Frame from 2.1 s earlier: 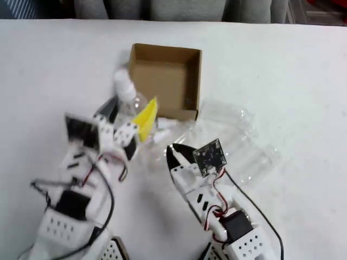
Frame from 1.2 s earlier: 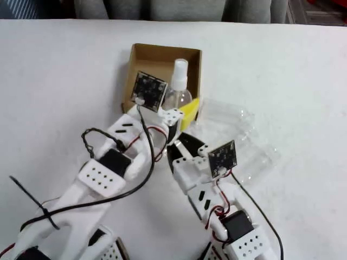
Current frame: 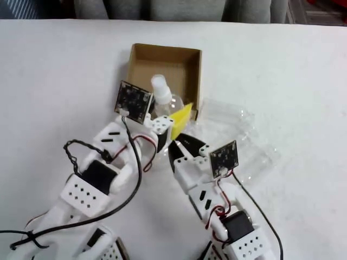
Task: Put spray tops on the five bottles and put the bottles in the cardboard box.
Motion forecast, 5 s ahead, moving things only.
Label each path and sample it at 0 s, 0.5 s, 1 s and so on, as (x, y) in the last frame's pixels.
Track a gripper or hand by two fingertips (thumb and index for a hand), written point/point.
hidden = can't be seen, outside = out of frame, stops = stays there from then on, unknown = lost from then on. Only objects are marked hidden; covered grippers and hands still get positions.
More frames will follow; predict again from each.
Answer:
clear bottle with white spray top: (169, 106) (158, 80) (148, 58) (144, 48) (144, 45) (143, 47) (142, 47) (142, 48) (142, 48) (143, 51) (143, 51)
left gripper: (158, 94)/(192, 103) (147, 71)/(180, 74) (137, 50)/(167, 50) (134, 42)/(160, 42) (136, 40)/(160, 41) (133, 41)/(157, 42) (133, 41)/(156, 42) (132, 41)/(156, 43) (131, 41)/(156, 43) (133, 43)/(166, 51) (129, 45)/(164, 55)
right gripper: (172, 141)/(177, 135) (169, 142)/(174, 139) (167, 144)/(171, 142) stops
human hand: outside outside outside (81, 259)/(68, 251) (86, 258)/(81, 249) (87, 258)/(83, 248) (87, 258)/(81, 249) (87, 258)/(77, 248) (88, 258)/(76, 248) (87, 259)/(76, 250) outside

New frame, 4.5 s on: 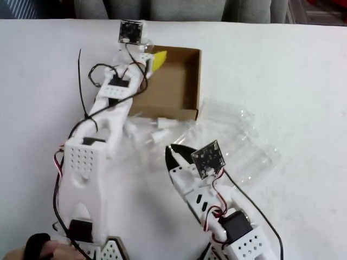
clear plastic bottle: (170, 148) (170, 148) (170, 148) (170, 148) (170, 148) (170, 148) (170, 148) (173, 146) (173, 145) (167, 151) (157, 158)
white spray top: (131, 129) (131, 129) (131, 129) (131, 129) hidden (131, 129) (131, 129) (131, 129) (131, 129) (127, 129) (122, 129)
left gripper: (133, 43)/(166, 51) (129, 45)/(164, 55) (126, 50)/(163, 62) (121, 76)/(162, 86) (109, 110)/(150, 117) (105, 132)/(136, 138) (99, 145)/(110, 146) (98, 148)/(102, 149) stops
right gripper: (167, 145)/(171, 144) (167, 145)/(171, 144) (167, 146)/(171, 144) (168, 148)/(172, 146) (169, 150)/(174, 148) (176, 148)/(180, 146) (192, 141)/(196, 140) (199, 130)/(208, 128) (207, 129)/(215, 128) (205, 140)/(212, 139) (196, 154)/(204, 152)

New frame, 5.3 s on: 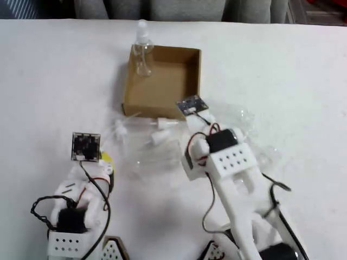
clear plastic bottle: (155, 159) (154, 160) (153, 161) (151, 161) (151, 166) (151, 166) (151, 165) (155, 165) (163, 162) (170, 160) (169, 160)
left gripper: (98, 150)/(102, 152) (98, 150)/(102, 152) (98, 150)/(102, 152) (98, 150)/(102, 152) (98, 150)/(102, 152) (98, 150)/(102, 152) (93, 150)/(97, 151) (93, 150)/(97, 151) (93, 150)/(97, 151) (96, 150)/(100, 151) (108, 150)/(114, 150)
right gripper: (196, 160)/(204, 157) (181, 160)/(186, 156) (169, 161)/(172, 156) (165, 159)/(169, 154) (171, 174)/(175, 169) (171, 169)/(175, 164) (169, 162)/(174, 158) (163, 164)/(167, 159) (177, 156)/(183, 153) (189, 149)/(196, 148) (207, 131)/(214, 130)

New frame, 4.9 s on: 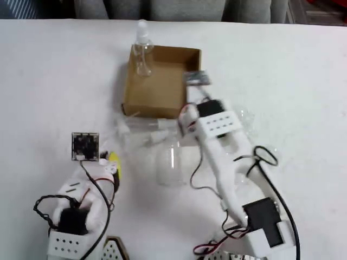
clear plastic bottle: (169, 160) (169, 160) (169, 160) (169, 160) (169, 160) (169, 160) (168, 161) (167, 161) (143, 158) (85, 153) (70, 151)
left gripper: (106, 152)/(112, 152) (117, 145)/(125, 145) (149, 144)/(158, 145) (172, 142)/(187, 145) (160, 141)/(196, 142) (160, 151)/(192, 153) (159, 153)/(189, 156) (157, 156)/(186, 160) (134, 146)/(162, 151) (70, 140)/(98, 136) (53, 138)/(80, 133)
right gripper: (201, 134)/(208, 132) (230, 119)/(238, 119) (233, 119)/(241, 119) (236, 119)/(243, 119) (235, 119)/(243, 119) (235, 119)/(243, 119) (235, 119)/(243, 119) (235, 119)/(243, 119) (235, 119)/(243, 119) (227, 120)/(236, 120) (196, 127)/(207, 127)

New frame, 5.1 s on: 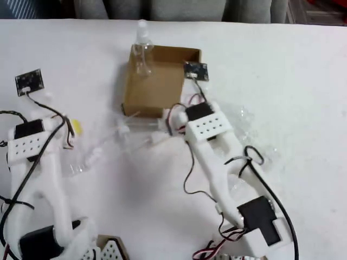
clear plastic bottle: (69, 151) (70, 148) (72, 148) (73, 149) (73, 149) (86, 149) (121, 147) (155, 146) (162, 157) (159, 156) (160, 154)
white spray top: (160, 135) hidden hidden hidden hidden hidden hidden (227, 92) (253, 59) (197, 70) (188, 87)
left gripper: (53, 138)/(80, 133) (54, 137)/(81, 131) (55, 138)/(83, 132) (56, 139)/(84, 134) (56, 139)/(84, 134) (72, 137)/(100, 134) (110, 130)/(141, 135) (149, 123)/(182, 136) (158, 133)/(188, 148) (155, 132)/(184, 146) (155, 130)/(183, 144)
right gripper: (188, 128)/(201, 128) (168, 133)/(184, 131) (154, 140)/(173, 135) (150, 147)/(170, 137) (151, 149)/(168, 139) (162, 142)/(177, 132) (189, 118)/(206, 114) (216, 94)/(234, 95) (229, 60)/(261, 61) (180, 72)/(209, 68) (173, 88)/(201, 83)

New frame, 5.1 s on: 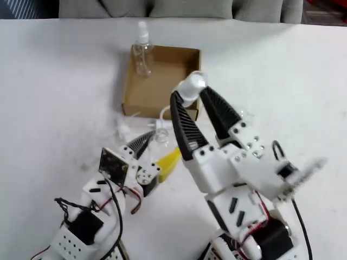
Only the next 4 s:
clear plastic bottle: (160, 154) (160, 154) (160, 154) (160, 154) (160, 154) (161, 155) (160, 154) (155, 149) (155, 149)
white spray top: (189, 90) (180, 94) (171, 101) (161, 113) (160, 123) (161, 129) (161, 122) (153, 119) (153, 119)
left gripper: (156, 130)/(184, 144) (156, 130)/(184, 144) (156, 130)/(184, 144) (155, 130)/(184, 143) (155, 131)/(183, 143) (155, 131)/(184, 144) (154, 131)/(184, 143) (147, 127)/(177, 138) (147, 127)/(177, 138)
right gripper: (175, 91)/(202, 86) (166, 96)/(191, 90) (160, 102)/(179, 97) (151, 116)/(169, 109) (151, 127)/(168, 120) (152, 133)/(168, 123) (156, 139)/(189, 116) (162, 145)/(182, 131) (153, 127)/(158, 125)

